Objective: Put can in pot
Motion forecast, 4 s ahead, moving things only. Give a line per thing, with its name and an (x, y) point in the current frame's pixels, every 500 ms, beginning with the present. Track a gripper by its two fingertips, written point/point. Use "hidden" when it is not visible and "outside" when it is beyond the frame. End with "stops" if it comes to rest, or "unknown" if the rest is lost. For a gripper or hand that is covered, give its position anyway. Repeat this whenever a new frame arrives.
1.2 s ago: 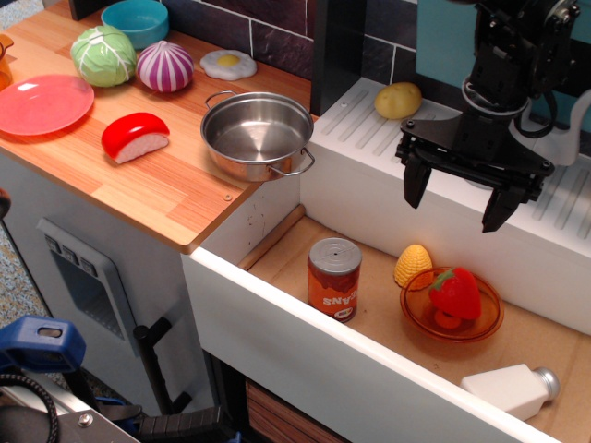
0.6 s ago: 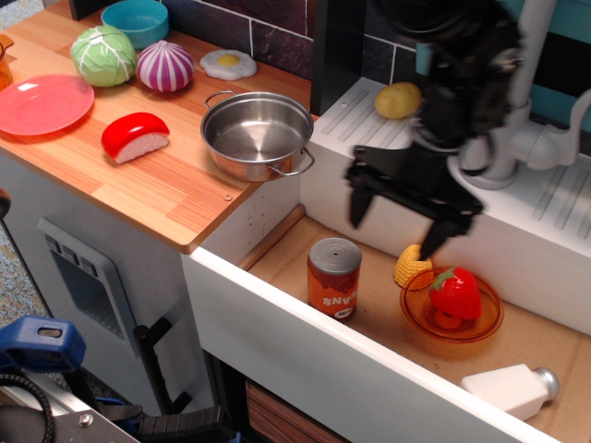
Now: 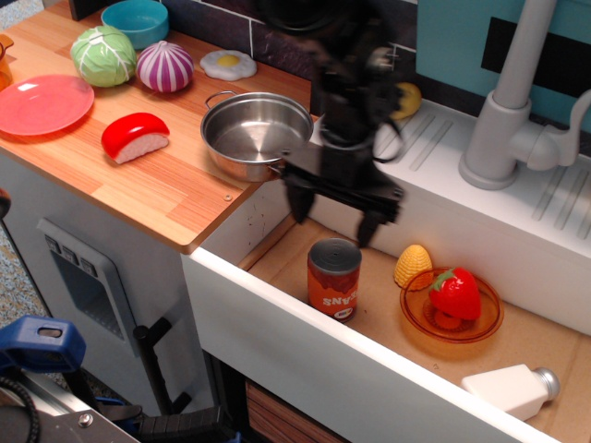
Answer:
orange beans can: (333, 280) (332, 279) (337, 276) (344, 272) (334, 234) (317, 189) (291, 158) (265, 126) (249, 107)
black robot gripper: (299, 222)/(362, 246) (303, 242)/(363, 266) (303, 259)/(361, 282) (310, 272)/(366, 294) (300, 229)/(358, 257) (282, 174)/(342, 209) (258, 124)/(309, 160) (234, 73)/(275, 111) (220, 43)/(255, 81)

